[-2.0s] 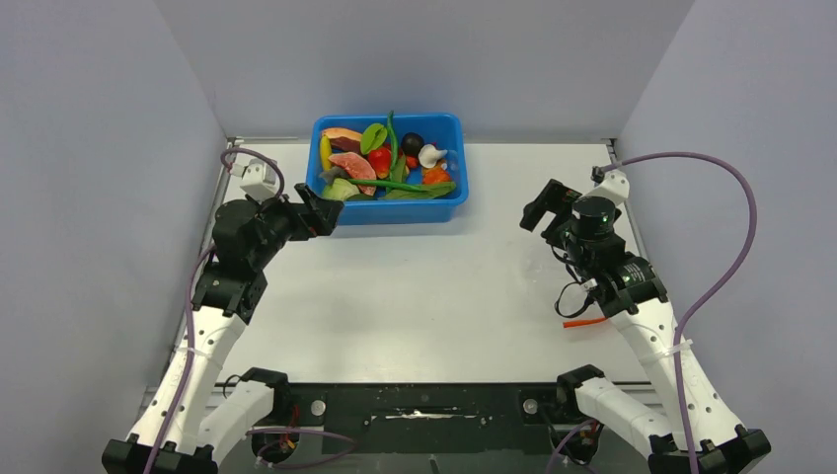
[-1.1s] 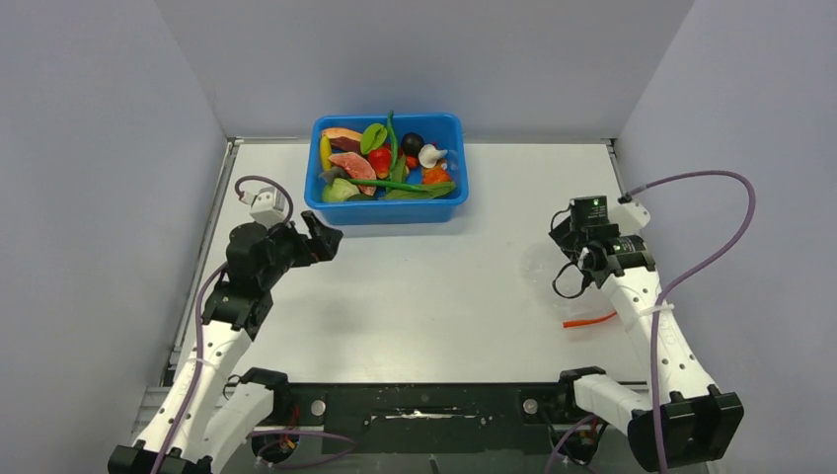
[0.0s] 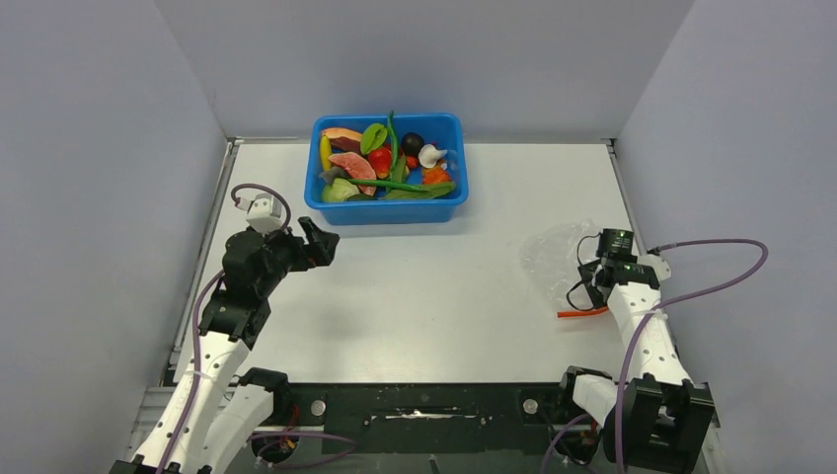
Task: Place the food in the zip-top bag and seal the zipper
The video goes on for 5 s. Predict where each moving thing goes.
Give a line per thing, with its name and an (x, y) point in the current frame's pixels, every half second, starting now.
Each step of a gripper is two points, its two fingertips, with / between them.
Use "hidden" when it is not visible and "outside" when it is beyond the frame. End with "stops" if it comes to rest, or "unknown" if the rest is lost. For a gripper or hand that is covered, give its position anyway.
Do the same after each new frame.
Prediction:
clear zip-top bag with orange zipper: (568, 270) (566, 268) (566, 273) (564, 273) (562, 273) (560, 271) (555, 266) (522, 263) (491, 258) (490, 249) (475, 246)
robot's left gripper: (303, 238)/(336, 235) (305, 238)/(337, 236) (307, 239)/(339, 237) (308, 237)/(340, 236) (308, 236)/(340, 235) (309, 238)/(340, 237) (309, 238)/(340, 237) (308, 238)/(339, 238) (310, 238)/(341, 238) (335, 245)/(358, 248) (390, 251)/(408, 260)
robot's right gripper: (589, 282)/(595, 294) (590, 289)/(590, 290) (589, 276)/(602, 312) (587, 284)/(599, 321) (595, 284)/(606, 322) (586, 287)/(598, 323) (579, 290)/(587, 309) (541, 289)/(554, 305) (517, 284)/(523, 290) (514, 260)/(514, 260) (472, 247)/(472, 247)

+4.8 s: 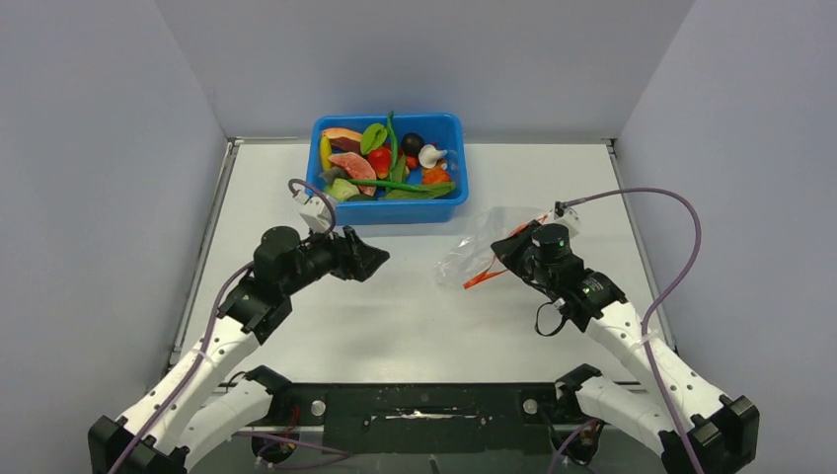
clear zip-top bag with orange zipper: (484, 246) (458, 246) (440, 246) (437, 244) (439, 249) (441, 255) (457, 257) (476, 258) (492, 259) (476, 266) (465, 267)
robot's left gripper: (368, 246)/(387, 253) (402, 249)/(420, 259) (408, 254)/(427, 263) (417, 262)/(431, 270) (424, 266)/(432, 270) (428, 270)/(428, 270) (430, 269)/(430, 269) (422, 263)/(422, 264) (406, 237)/(422, 245) (415, 238)/(433, 250) (423, 243)/(443, 256)
robot's right gripper: (494, 247)/(494, 247) (450, 251)/(450, 251) (435, 246)/(435, 246) (429, 245)/(429, 245) (429, 245)/(430, 245) (452, 245)/(466, 254) (468, 246)/(480, 255) (488, 245)/(488, 245) (496, 233)/(496, 233) (471, 241)/(471, 241) (459, 238)/(459, 238)

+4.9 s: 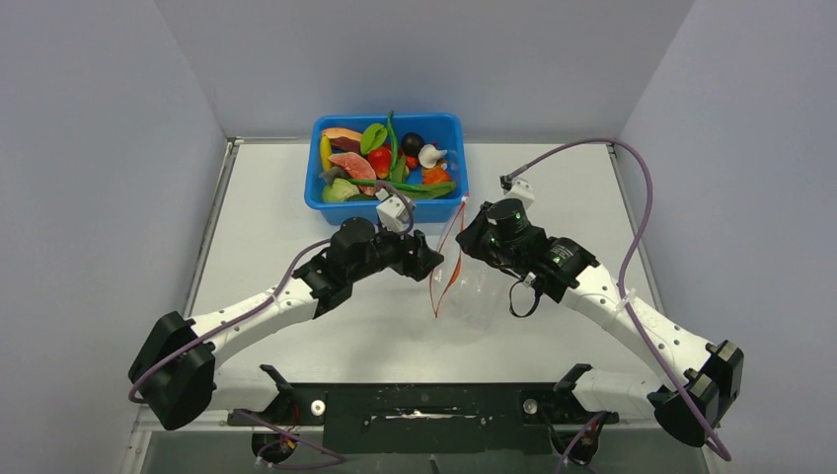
clear zip-top bag with orange zipper: (466, 267) (458, 266) (459, 261) (468, 257) (481, 256) (479, 256) (478, 256) (476, 257) (478, 256) stops
robot's left gripper: (422, 243)/(442, 255) (427, 246)/(427, 246) (408, 241)/(408, 241) (404, 243)/(424, 248) (360, 207)/(384, 205) (341, 176)/(364, 171) (359, 158)/(382, 155) (367, 154)/(390, 152) (369, 154)/(391, 152) (375, 156)/(392, 154) (371, 166)/(388, 165)
robot's right gripper: (460, 238)/(460, 238) (463, 242)/(463, 242) (494, 233)/(494, 233) (495, 236)/(495, 236) (503, 237)/(503, 237) stops

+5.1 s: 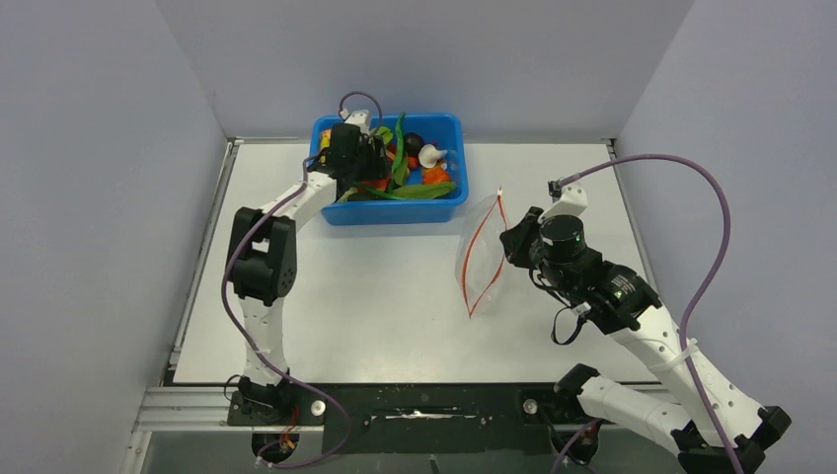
clear zip-top bag with orange zipper: (483, 254) (475, 259) stops
red-orange toy pepper: (383, 166) (382, 166) (397, 193) (411, 220) (430, 243) (445, 256) (446, 258) (450, 260) (459, 271) (469, 281) (477, 291)
long thin green chili: (374, 192) (360, 191) (364, 220) (368, 249) (371, 272) stops
robot's left gripper: (371, 169)/(388, 168) (368, 164)/(384, 162) (348, 163)/(366, 161) (364, 179)/(379, 179) (422, 227)/(431, 230) (438, 242)/(448, 243) (437, 244)/(449, 245) (439, 246)/(453, 247) (432, 243)/(449, 245) (401, 230)/(423, 230) (342, 235)/(348, 228)
robot's right gripper: (504, 235)/(504, 235) (494, 240)/(494, 240) (483, 239)/(483, 239) (477, 239)/(477, 239) (467, 236)/(467, 236) (466, 236)/(466, 236) (465, 237)/(465, 237) (462, 241)/(462, 241) (465, 240)/(465, 240) (475, 238)/(475, 238) (484, 237)/(484, 237)

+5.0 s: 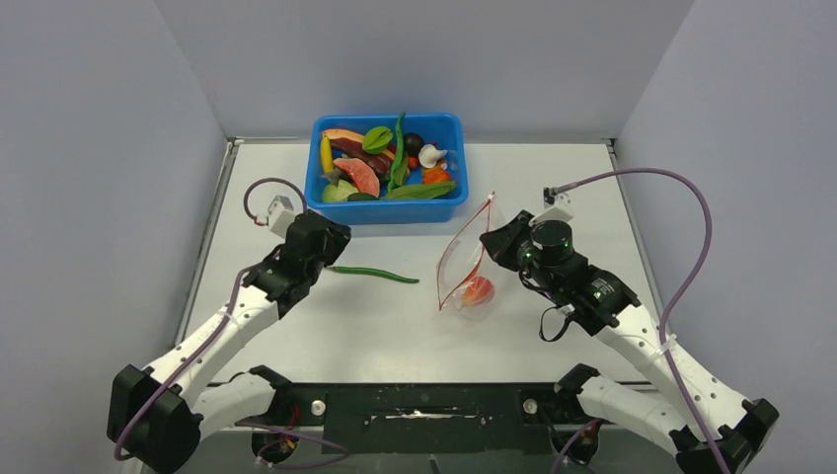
clear zip-top bag with orange zipper: (471, 261) (475, 261) (477, 261) (477, 261) (476, 261) (475, 258) (454, 258) (429, 257) (427, 263) (428, 262) (435, 262)
red-orange toy pepper: (477, 291) (479, 291) (481, 291) (481, 292) (481, 292) (481, 293) (465, 287) (427, 291) (434, 298) (436, 297) (442, 293)
long thin green chili: (371, 272) (371, 272) (371, 272) (371, 272) (371, 272) (366, 277) (347, 258) (322, 233) (339, 223) (369, 216) (399, 216)
robot's left gripper: (341, 237)/(347, 230) (338, 262)/(339, 259) (337, 269)/(339, 263) (337, 271)/(339, 265) (340, 270)/(343, 263) (341, 267)/(341, 266) (325, 248)/(325, 248) (295, 210)/(295, 209) (317, 197)/(317, 197) (351, 189)/(352, 189) (399, 200)/(399, 201)
robot's right gripper: (484, 237)/(484, 237) (492, 239)/(492, 239) (494, 239)/(494, 239) (495, 239)/(495, 239) (495, 239)/(495, 239) (491, 238)/(491, 238) (474, 238)/(474, 238) (453, 236)/(453, 236) (443, 241)/(443, 241) stops

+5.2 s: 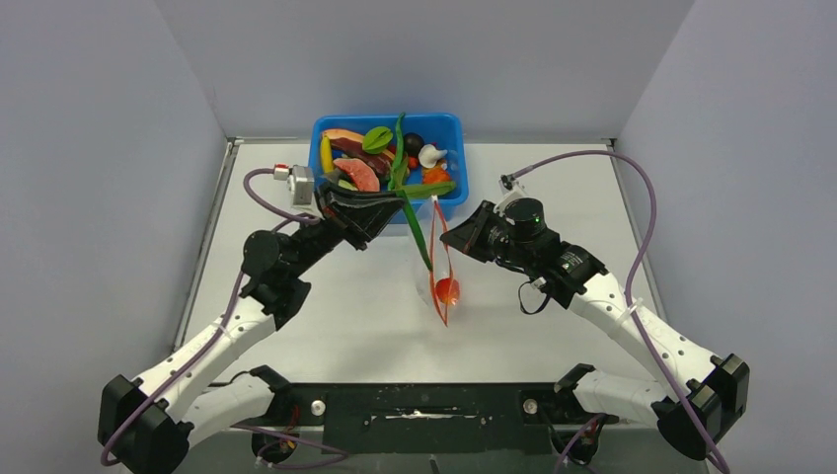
clear zip-top bag with orange zipper: (439, 262) (433, 258) (429, 254) (428, 255) (428, 255) (430, 253) (433, 250) (436, 249) (443, 249) (468, 255) (480, 261)
red-orange toy pepper: (447, 291) (443, 289) (439, 285) (436, 288) (433, 289) (438, 285) (442, 281) (434, 280) (434, 279) (470, 283) (488, 289)
long thin green chili: (412, 217) (418, 223) (429, 241) (430, 247) (428, 255) (432, 251) (435, 247) (435, 248) (441, 250) (478, 252) (490, 257)
robot's left gripper: (403, 195)/(403, 196) (412, 197)/(412, 197) (428, 220)/(428, 220) (430, 233)/(430, 234) (430, 243)/(431, 244) (429, 237)/(437, 243) (407, 225)/(426, 237) (404, 226)/(427, 242) (433, 234)/(433, 234) (441, 241)/(441, 241) (411, 241)/(433, 251)
robot's right gripper: (444, 238)/(444, 238) (446, 235)/(446, 235) (445, 231)/(445, 231) (445, 229)/(445, 229) (444, 230)/(444, 230) (441, 229)/(441, 229) (445, 229)/(445, 229) (445, 229)/(445, 229) (483, 230)/(483, 230) (499, 232)/(499, 232) (504, 245)/(504, 245)

